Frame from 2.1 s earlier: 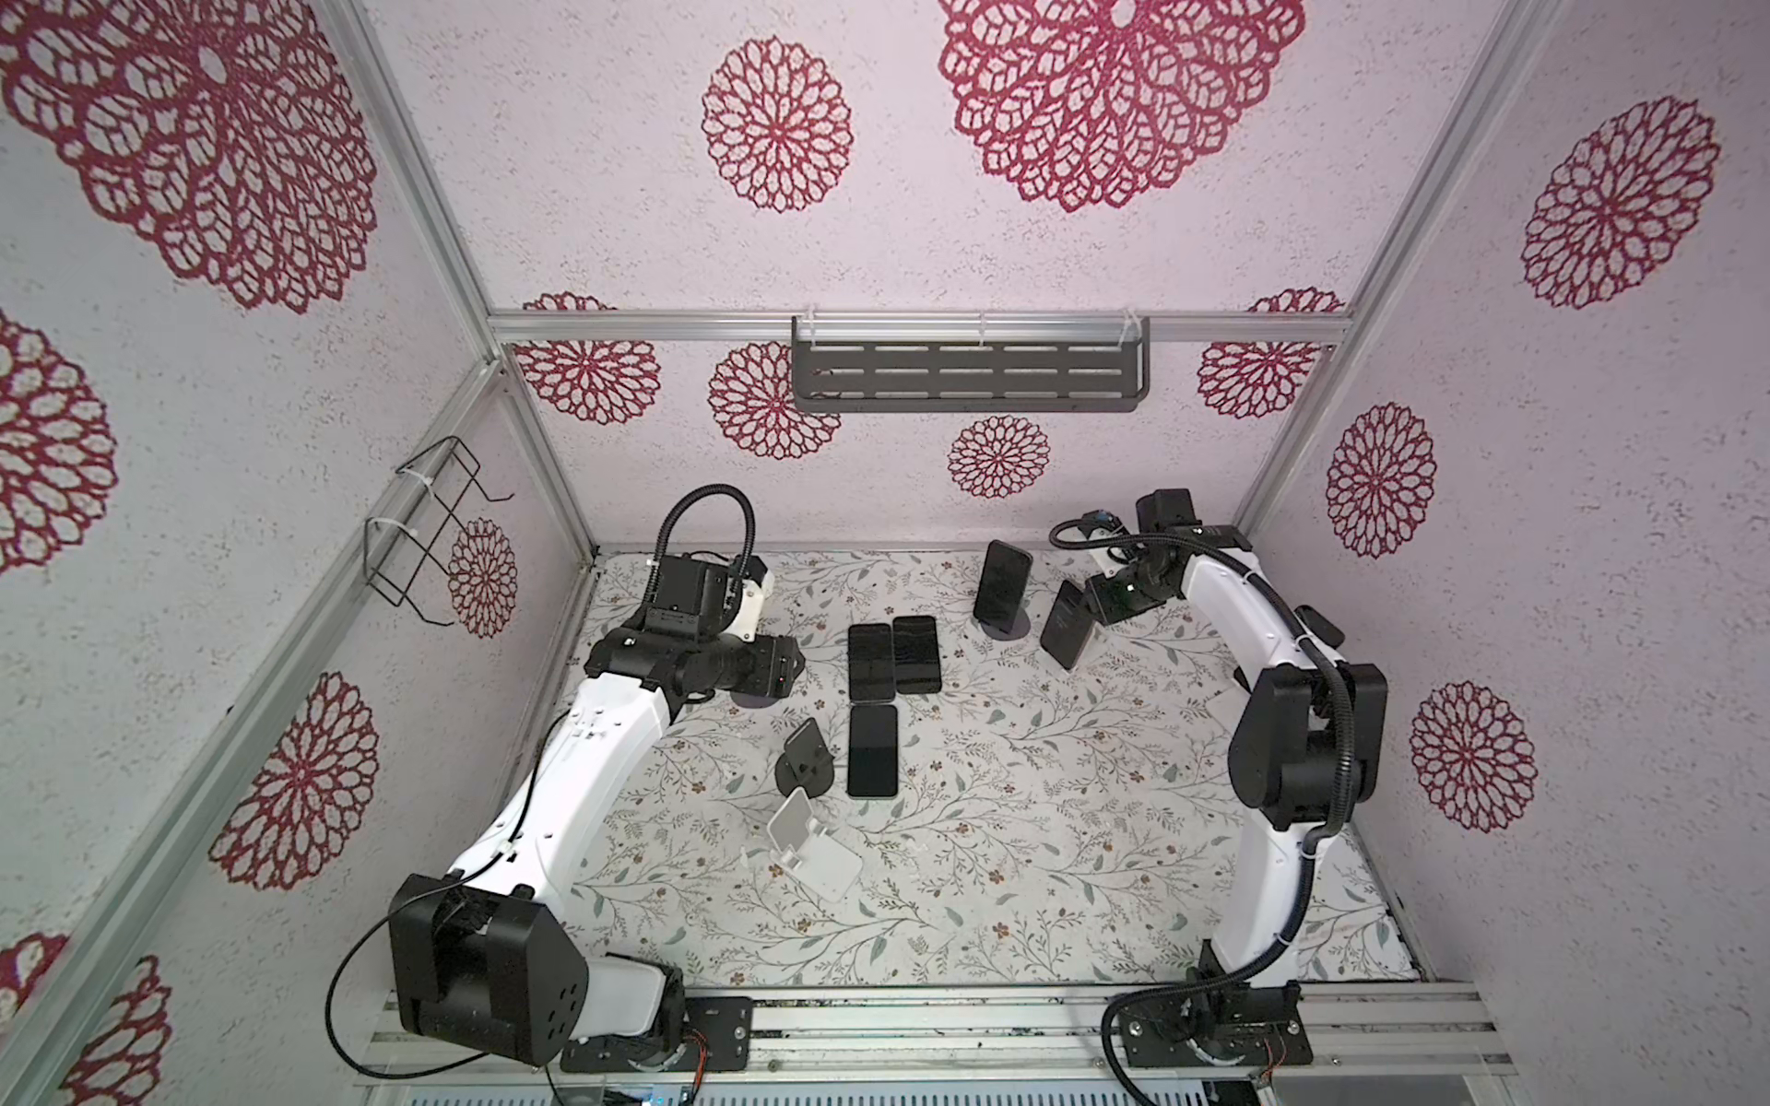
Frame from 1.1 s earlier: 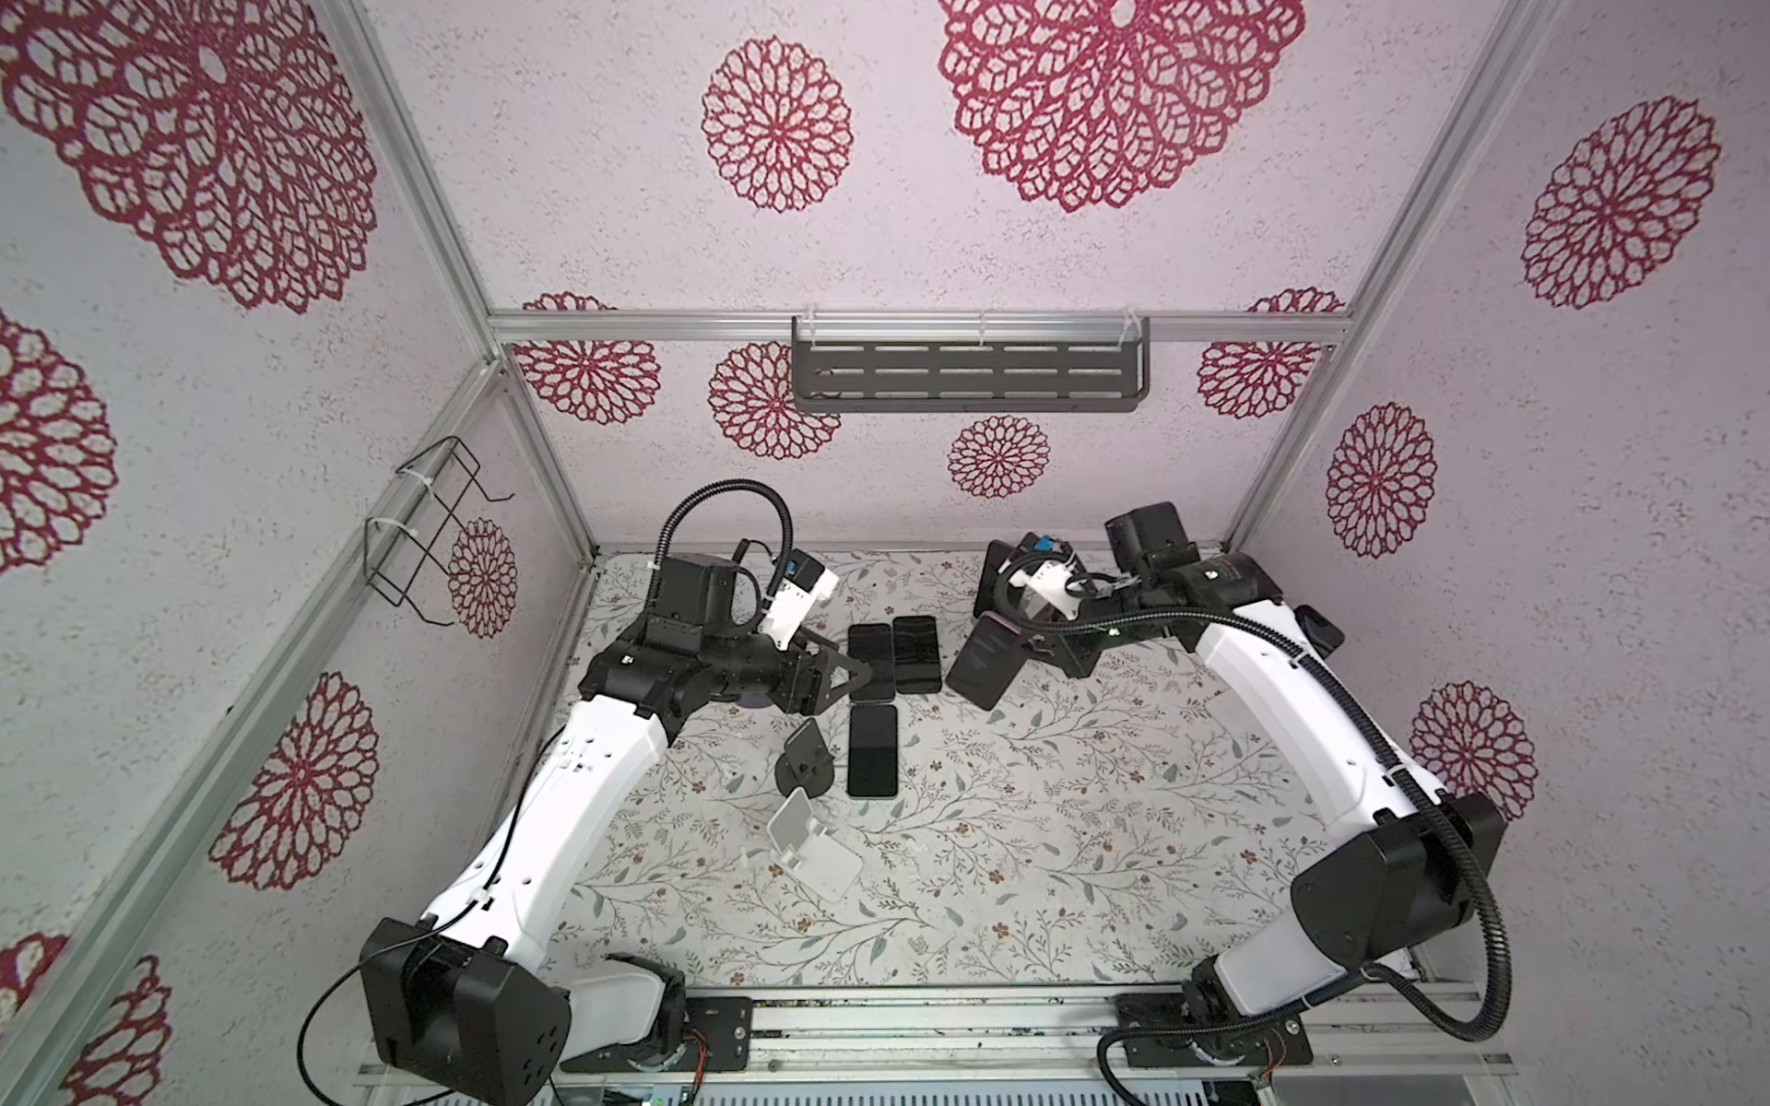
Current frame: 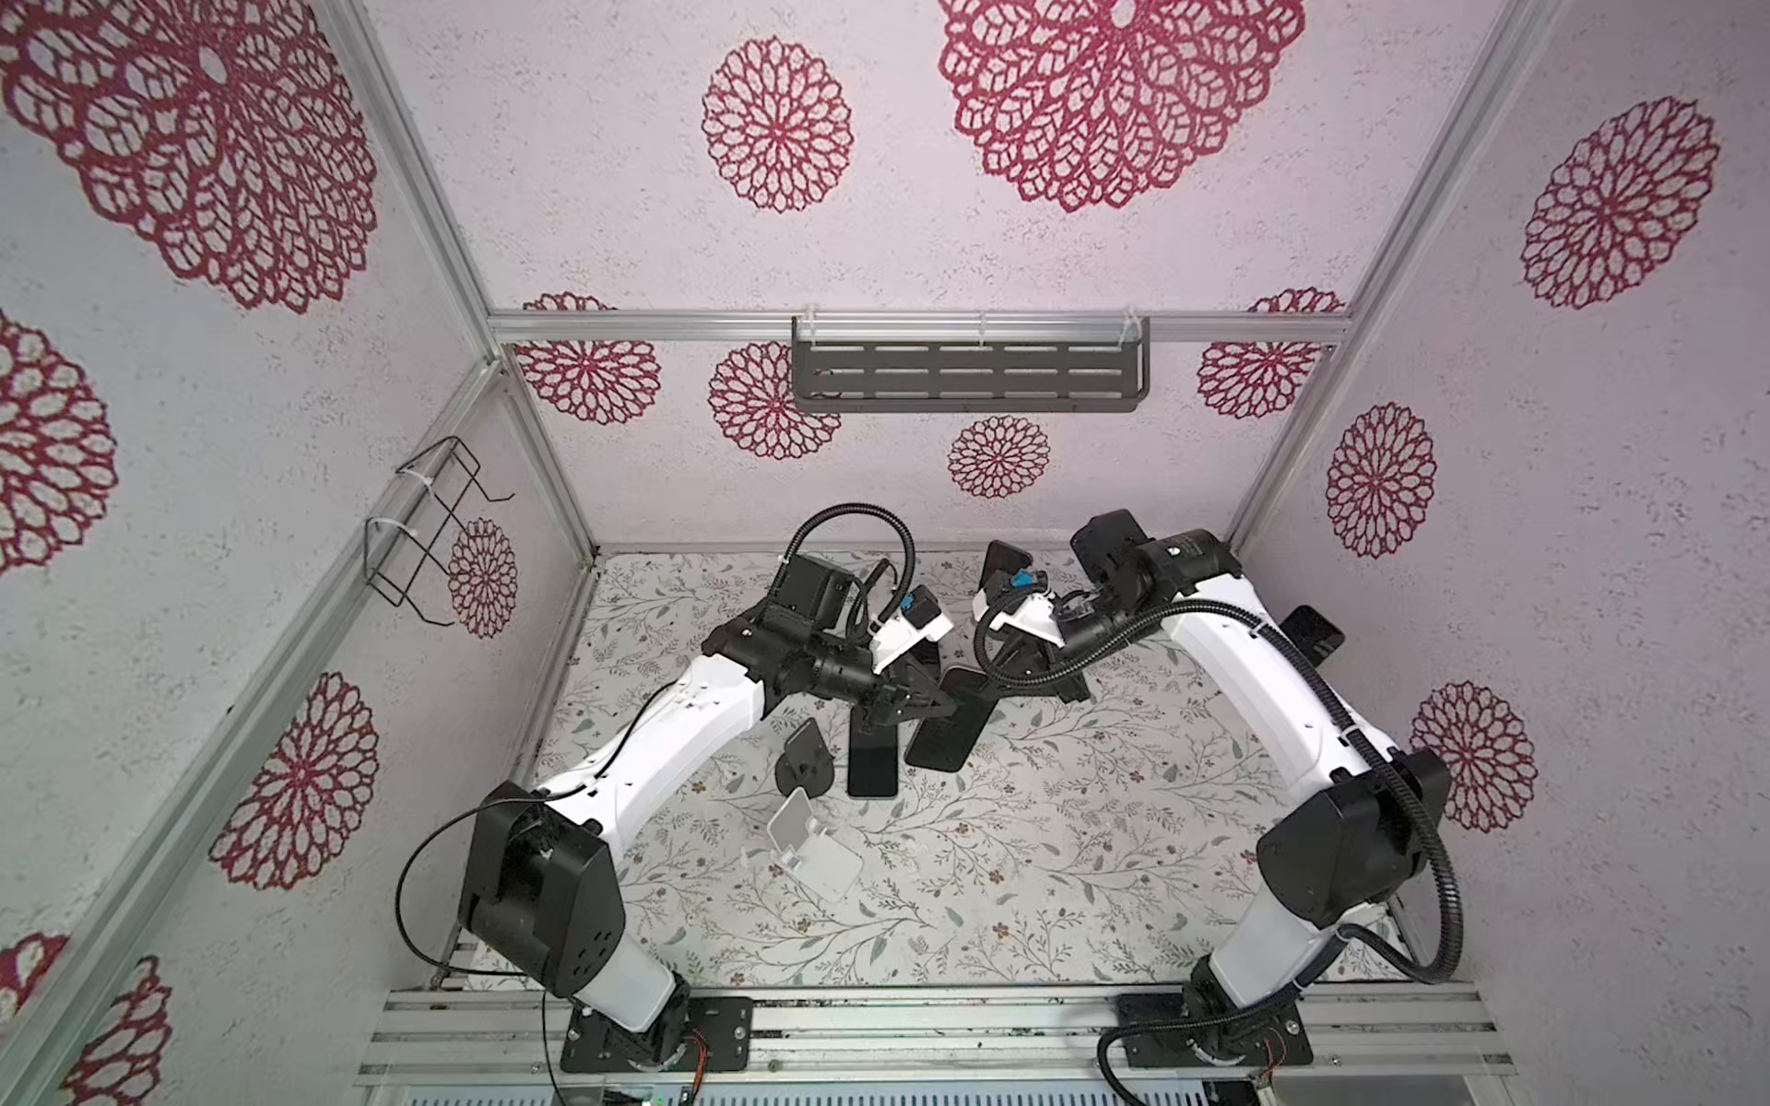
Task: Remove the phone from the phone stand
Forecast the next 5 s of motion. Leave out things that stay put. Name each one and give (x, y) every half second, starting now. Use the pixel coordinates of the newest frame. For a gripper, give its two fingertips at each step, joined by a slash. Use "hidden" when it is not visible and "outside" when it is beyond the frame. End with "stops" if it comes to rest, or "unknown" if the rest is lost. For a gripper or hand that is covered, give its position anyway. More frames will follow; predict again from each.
black phone: (951, 722) (951, 722) (940, 697) (957, 686) (957, 683) (957, 666) (960, 614) (952, 686) (940, 729) (928, 738) (925, 739)
robot's left gripper: (952, 703)/(954, 708) (948, 705)/(950, 709) (931, 682)/(934, 682) (943, 669)/(945, 669) (943, 667)/(945, 666) (938, 659)/(951, 656) (891, 633)/(911, 630) (809, 680)/(844, 672) (747, 748)/(788, 738) stops
robot's right gripper: (982, 694)/(981, 686) (1001, 679)/(1000, 640) (1001, 682)/(1010, 673) (969, 672)/(966, 670) (960, 674)/(952, 676) (957, 661)/(955, 661) (960, 609)/(959, 609) (954, 693)/(955, 696) (937, 725)/(940, 727) (926, 732)/(929, 734) (915, 728)/(929, 739)

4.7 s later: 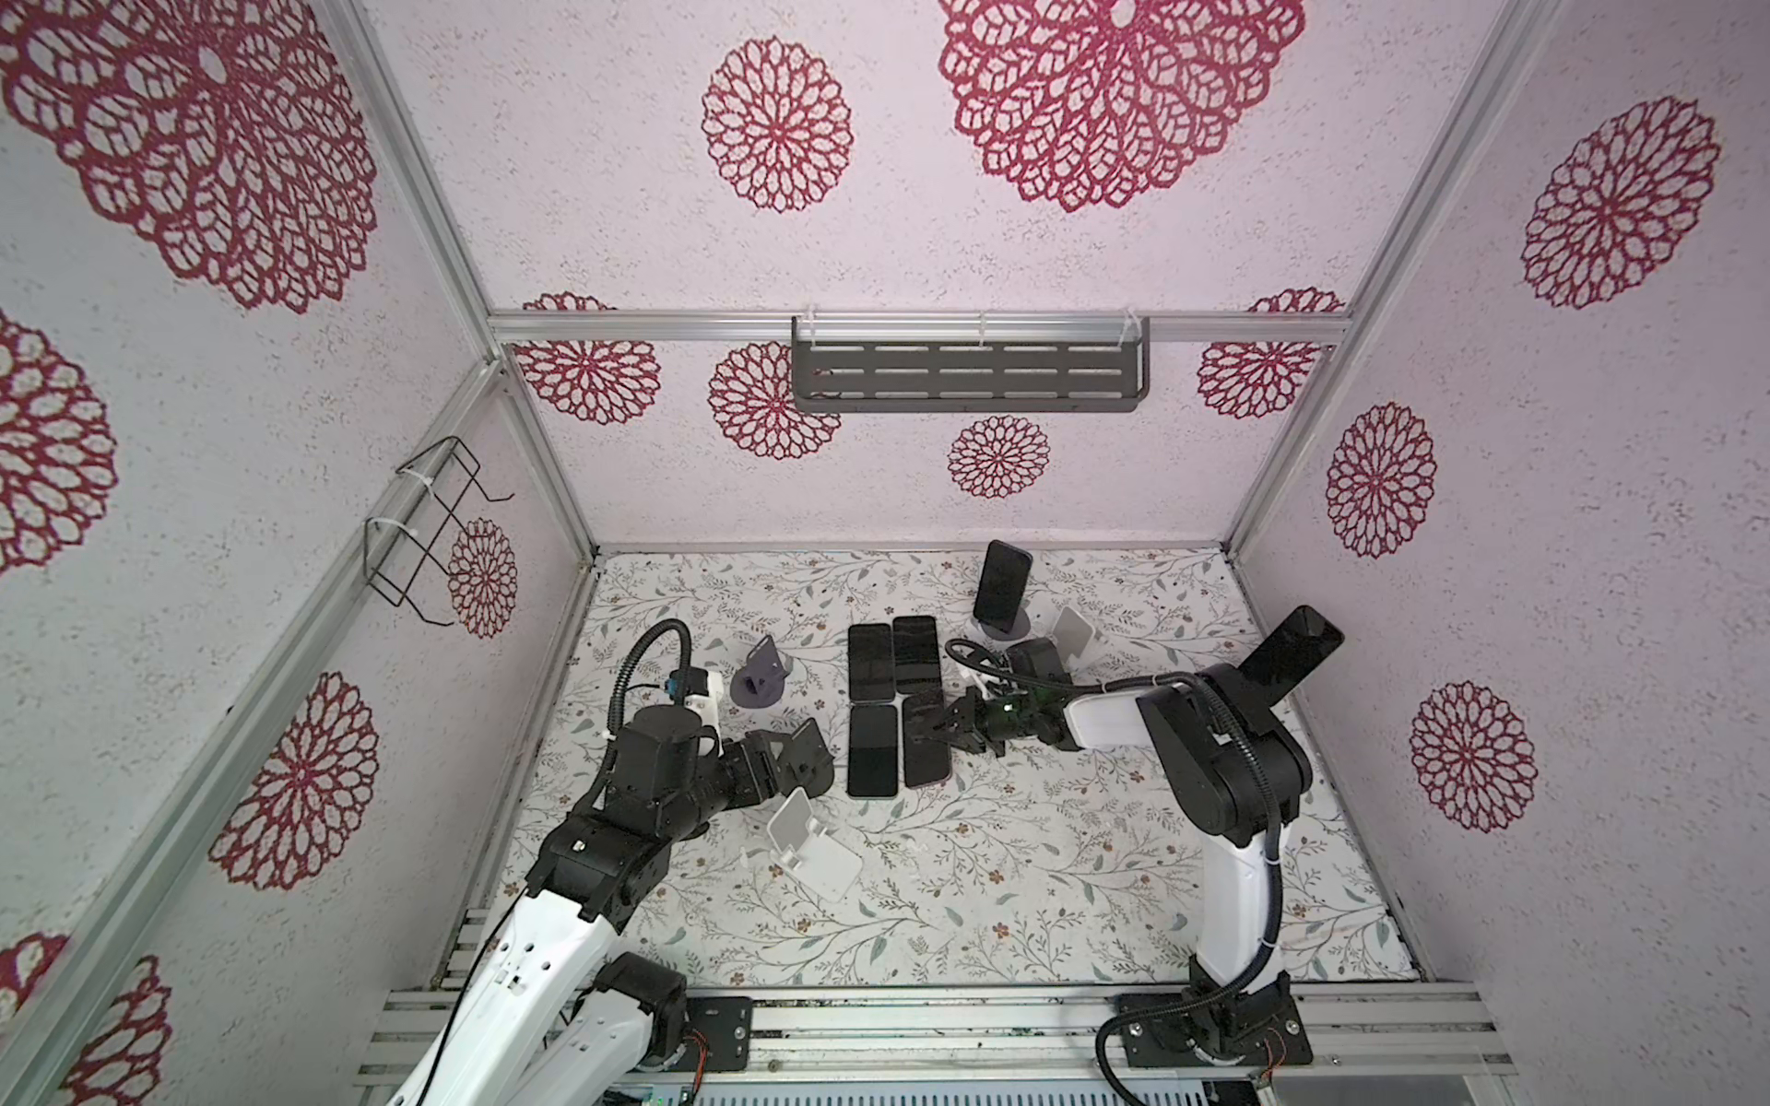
robot's right gripper: (923, 732)/(927, 735) (911, 723)/(931, 736) (910, 726)/(938, 739) (912, 728)/(948, 740) (911, 731)/(950, 742) (922, 734)/(963, 746) (964, 691)/(1011, 689) (1040, 576)/(1086, 569) (1015, 561)/(1048, 552) (1002, 563)/(1024, 555) (1011, 570)/(1016, 568)

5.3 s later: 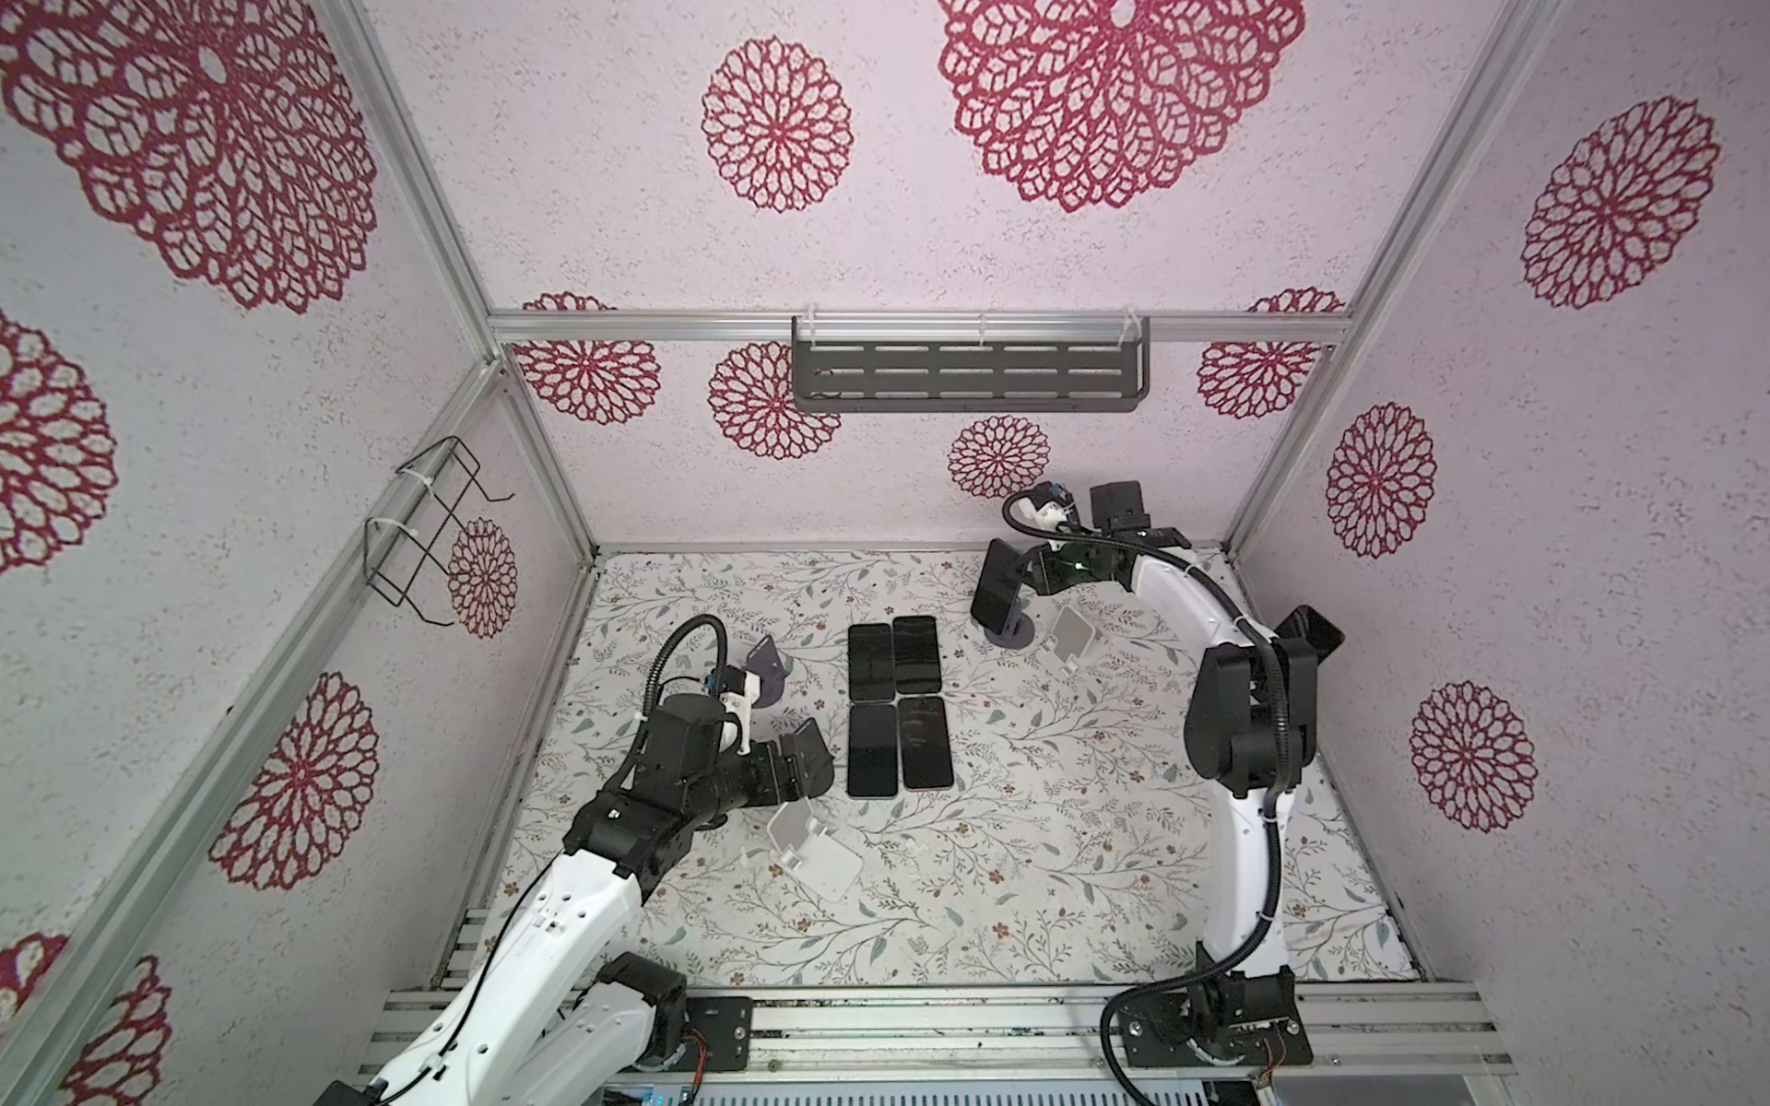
black phone: (996, 583) (1004, 593) (994, 650) (980, 700) (977, 709) (982, 699) (989, 680) (992, 680) (996, 676) (1006, 671) (1041, 682)
robot's left gripper: (773, 757)/(823, 751) (788, 717)/(836, 720) (895, 677)/(916, 701) (947, 685)/(955, 706) (968, 703)/(968, 706) (968, 697)/(970, 700) (977, 666)/(978, 669) (980, 670)/(981, 672) (980, 667)/(981, 669) (965, 641)/(983, 662) (855, 605)/(902, 619)
robot's right gripper: (1011, 570)/(1016, 568) (1027, 554)/(1032, 551) (1014, 637)/(1015, 632) (994, 688)/(993, 683) (994, 690)/(992, 685) (1040, 686)/(1046, 665) (1023, 693)/(1025, 676) (1006, 687)/(1005, 671) (995, 683)/(994, 680) (1011, 670)/(1011, 668) (1039, 682)/(1043, 682)

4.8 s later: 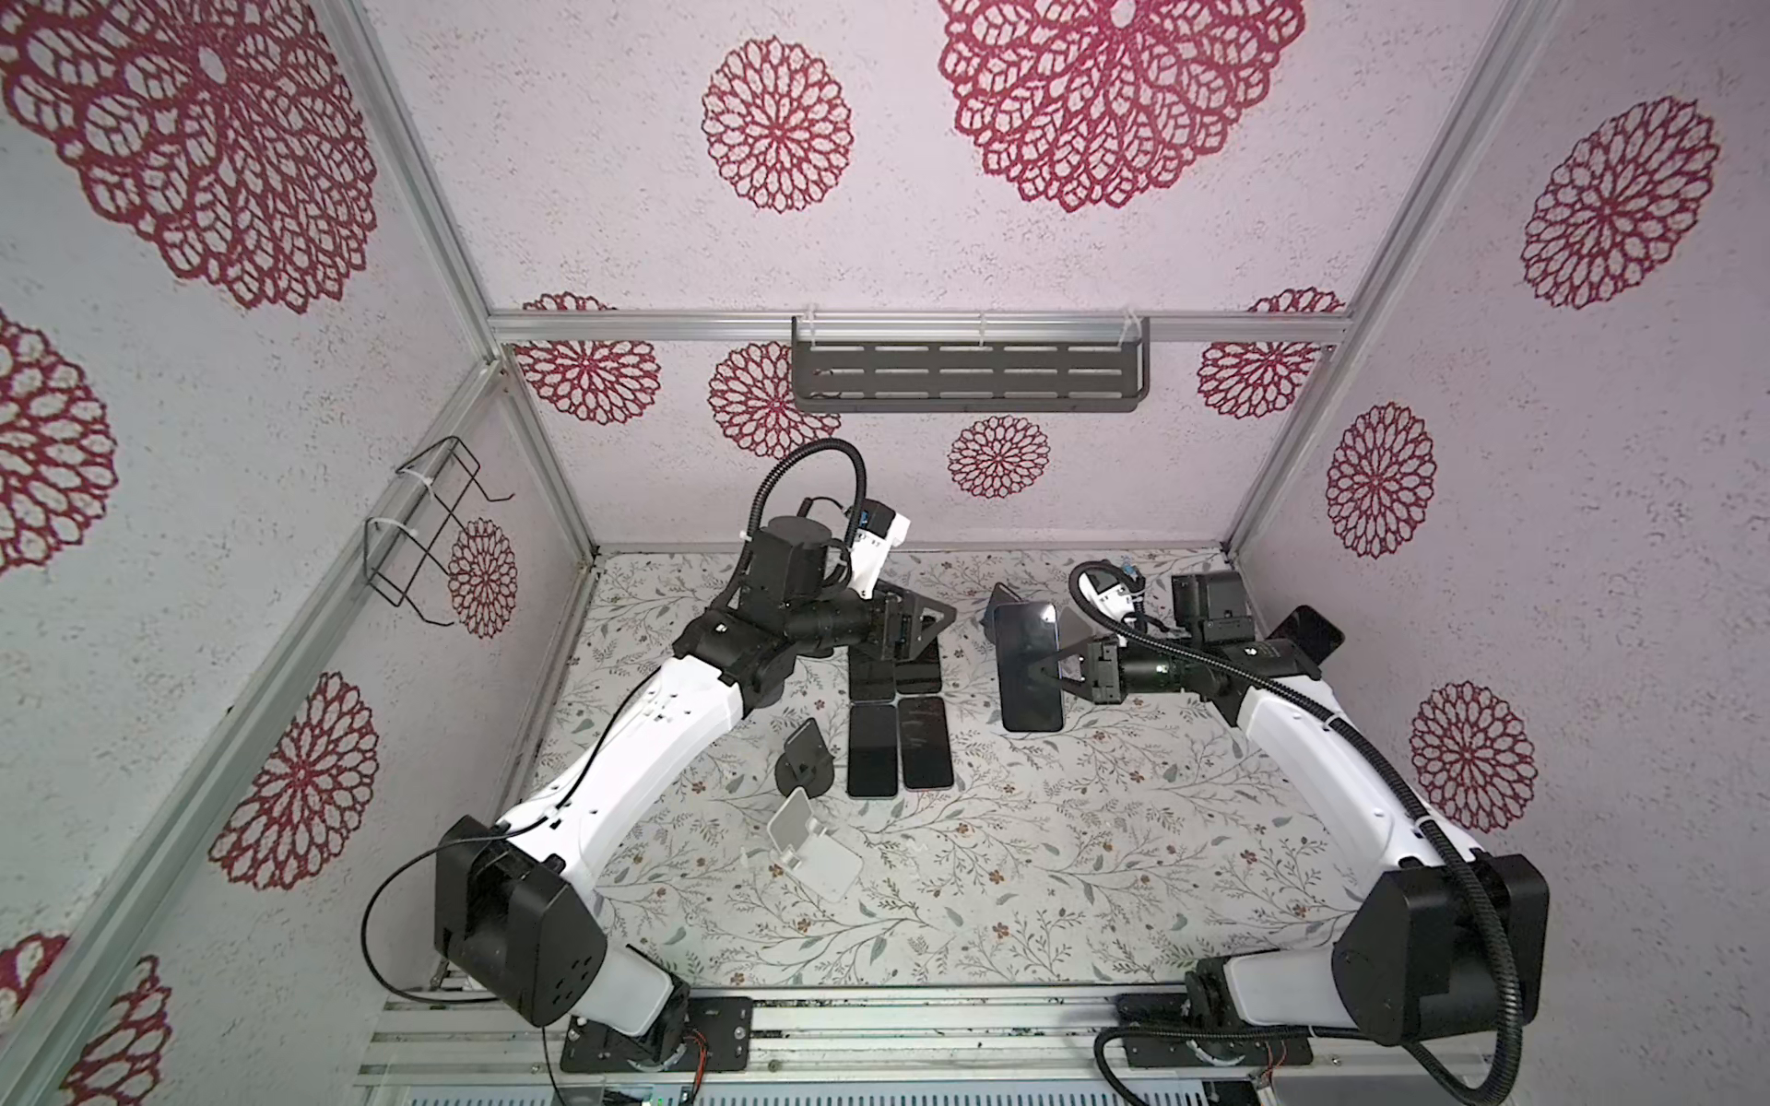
black phone: (1029, 666) (1059, 705) (1032, 724) (1005, 731) (976, 727) stops
robot's left gripper: (914, 599)/(953, 614) (784, 611)/(839, 624) (741, 626)/(797, 631) (732, 627)/(789, 631) (730, 627)/(786, 630) (728, 627)/(784, 630) (725, 625)/(781, 628) (723, 624)/(780, 626) (721, 621)/(779, 625) stops
robot's right gripper: (1030, 670)/(1032, 669) (1058, 708)/(1062, 709) (1033, 737)/(1038, 738) (1004, 734)/(1008, 735) (976, 730)/(980, 731) (969, 730)/(974, 732) (967, 730)/(984, 735) (970, 728)/(996, 734) (979, 729)/(1009, 735) (1039, 669)/(1096, 674) (1222, 631)/(1305, 655)

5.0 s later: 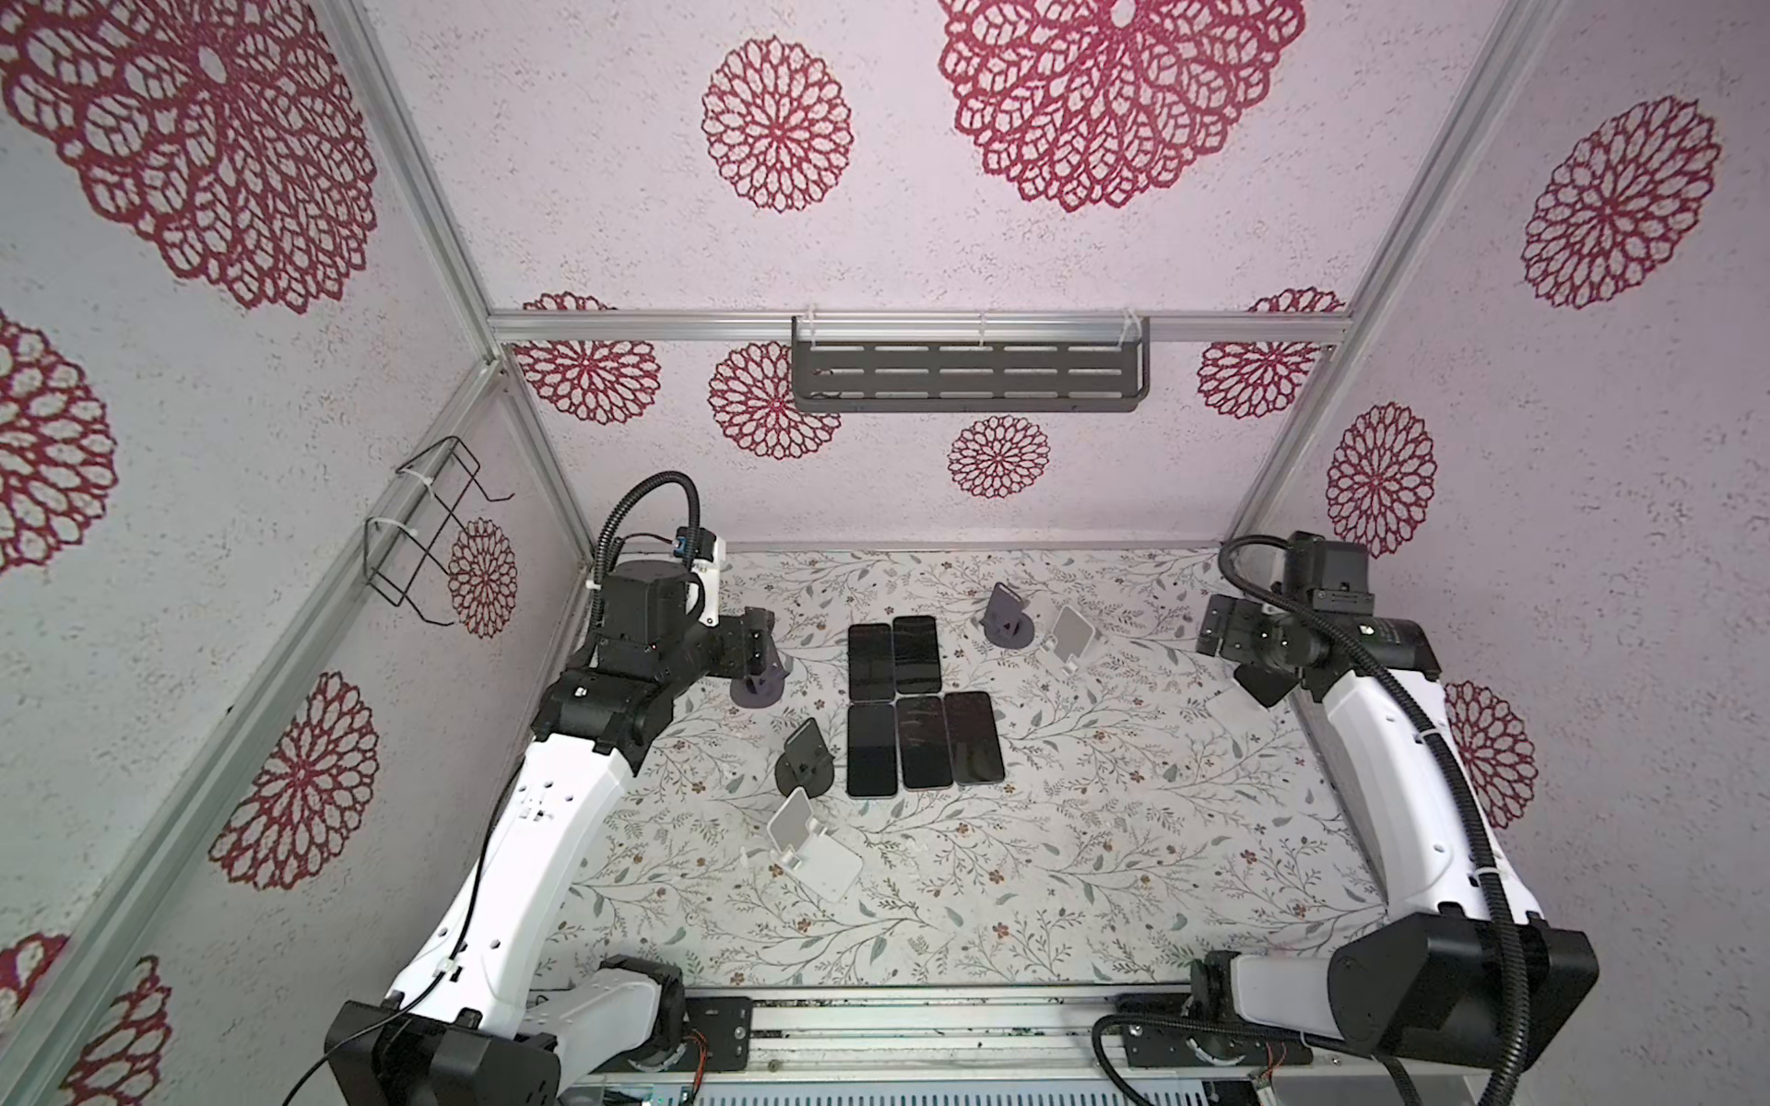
black phone: (1289, 655) (1289, 655) (1289, 655) (1289, 655) (1289, 655) (1281, 651) (1275, 651) (1264, 653) (1204, 660) (1108, 695) (1062, 699)
robot's left gripper: (711, 614)/(771, 619) (741, 606)/(801, 609) (741, 606)/(802, 608) (735, 605)/(798, 606) (735, 605)/(797, 606) (735, 606)/(798, 606) (735, 605)/(798, 606) (733, 603)/(797, 604) (779, 616)/(837, 623) (947, 689)/(986, 715) (992, 712)/(1022, 734)
robot's right gripper: (1211, 628)/(1293, 650) (1280, 665)/(1350, 714) (1292, 634)/(1346, 692) (1290, 596)/(1342, 651) (1285, 604)/(1335, 657) (1280, 613)/(1321, 656) (1281, 618)/(1319, 657) (1276, 619)/(1317, 658) (1205, 622)/(1252, 654) (1090, 664)/(1136, 683) (1027, 672)/(1067, 685)

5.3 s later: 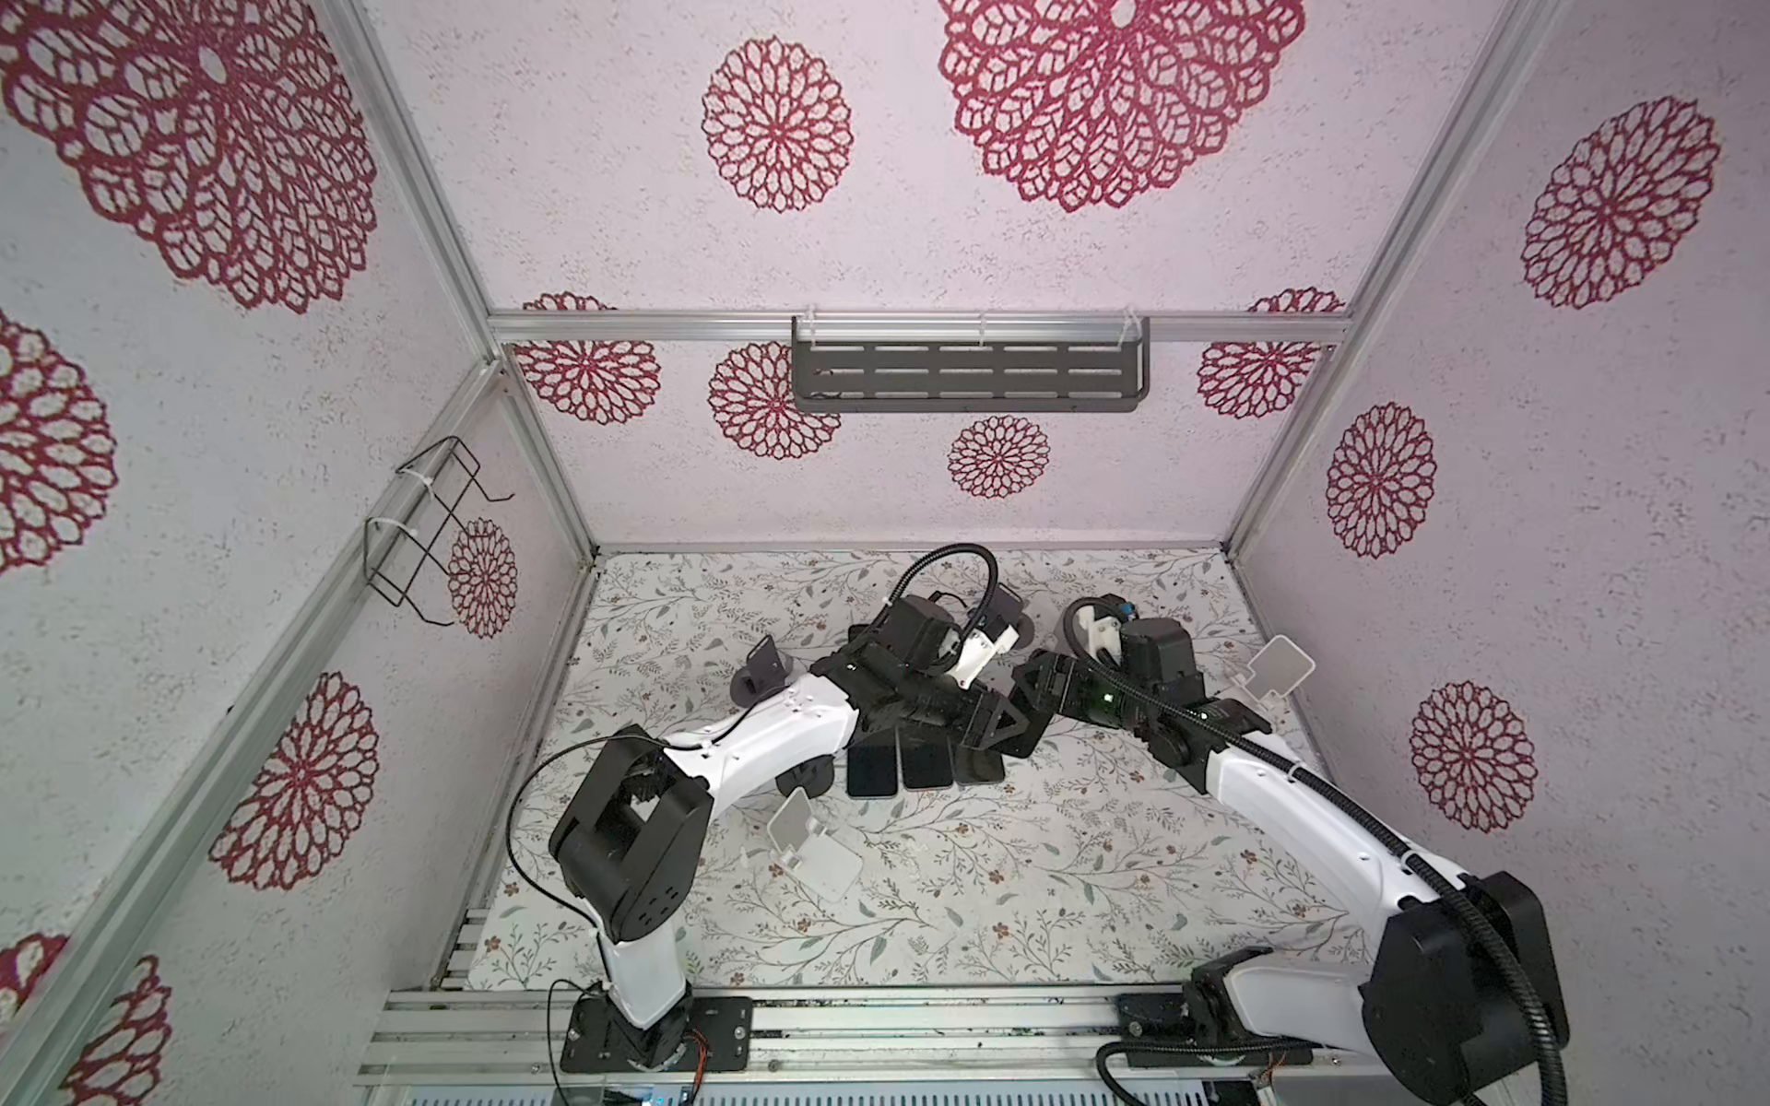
black phone: (1032, 702) (1032, 702) (1022, 702) (1009, 702) (915, 648) (881, 638) stops
purple-gray phone stand with round base: (1007, 617) (1007, 617) (1007, 617) (1007, 617) (1007, 617) (1007, 617) (1007, 617) (1005, 621) (1021, 570) (1087, 589) (1153, 608)
robot's left gripper: (1003, 711)/(1027, 727) (987, 695)/(1019, 716) (999, 701)/(1013, 711) (993, 700)/(998, 703) (906, 643)/(911, 644) (865, 646)/(870, 646) stops
robot's right gripper: (1014, 674)/(1053, 685) (1014, 675)/(1053, 685) (1007, 677)/(1043, 686) (996, 671)/(1038, 679) (1053, 613)/(1088, 611) (1012, 600)/(1048, 590) (990, 592)/(1015, 586) (993, 603)/(995, 602) (1013, 549)/(1015, 548) (1165, 542)/(1167, 542) (1151, 582)/(1153, 582)

